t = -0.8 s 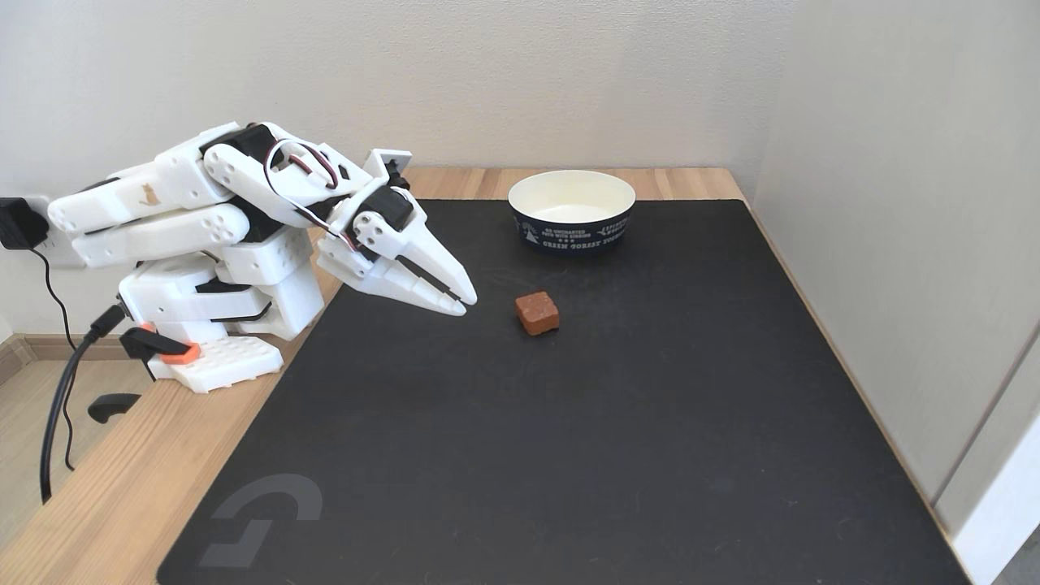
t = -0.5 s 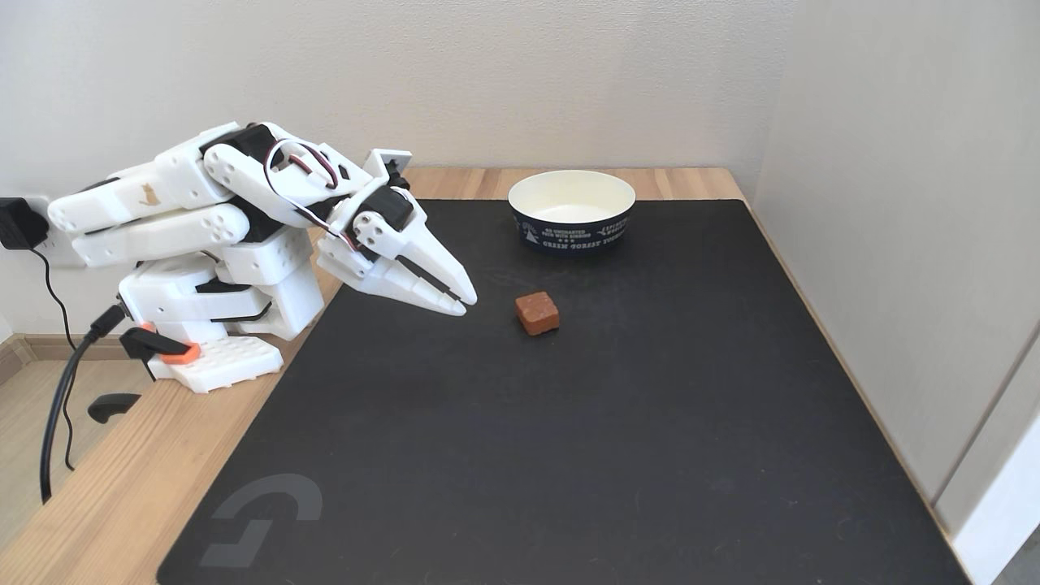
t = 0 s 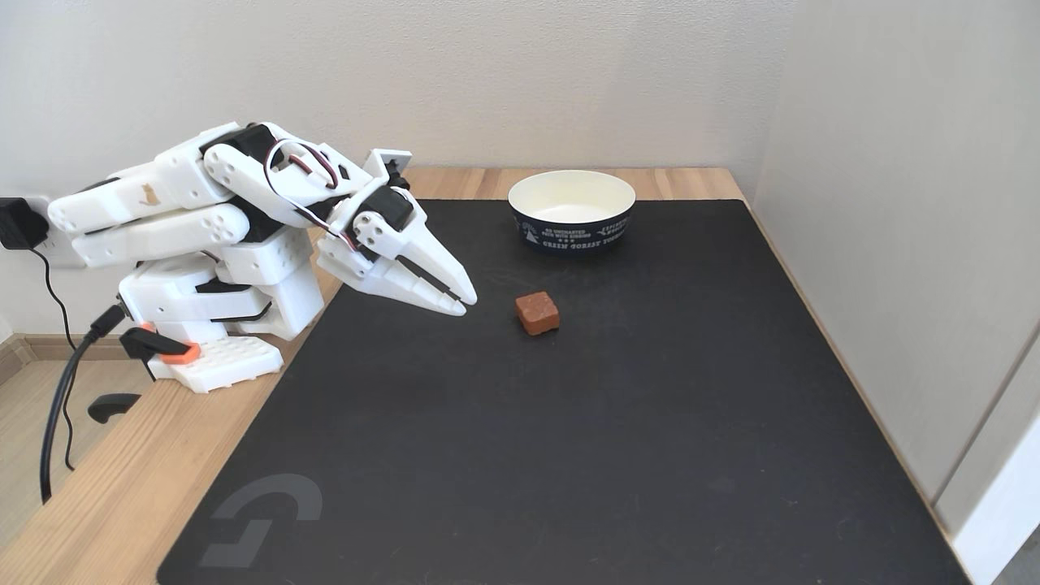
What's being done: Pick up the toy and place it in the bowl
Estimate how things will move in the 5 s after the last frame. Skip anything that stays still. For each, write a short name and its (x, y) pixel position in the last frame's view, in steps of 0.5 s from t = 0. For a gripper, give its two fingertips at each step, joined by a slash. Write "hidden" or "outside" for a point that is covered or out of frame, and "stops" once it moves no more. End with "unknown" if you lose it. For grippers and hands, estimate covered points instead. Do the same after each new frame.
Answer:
small brown toy block: (538, 314) (538, 314) (538, 314) (538, 314) (538, 314) (538, 314) (538, 314) (538, 314) (538, 314) (531, 314) (565, 198)
gripper: (467, 309)/(467, 309) (467, 309)/(467, 309) (466, 311)/(466, 311) (466, 311)/(467, 310) (466, 311)/(510, 258) (483, 259)/(550, 219) (496, 301)/(572, 299) (492, 324)/(561, 317) (491, 327)/(561, 320) (502, 329)/(510, 328) (584, 170)/(589, 165)

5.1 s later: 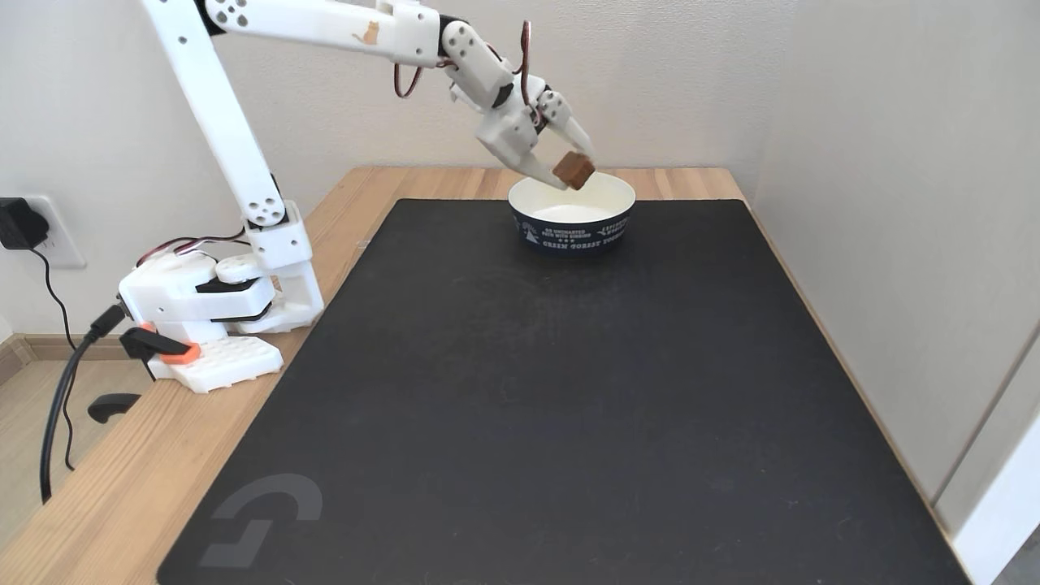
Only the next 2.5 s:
small brown toy block: (574, 169) (580, 188) (586, 207) stops
gripper: (571, 186)/(575, 181) (567, 219)/(579, 206) (571, 151)/(582, 136) (508, 245)/(508, 244) (476, 287)/(477, 287) (473, 291)/(474, 290)

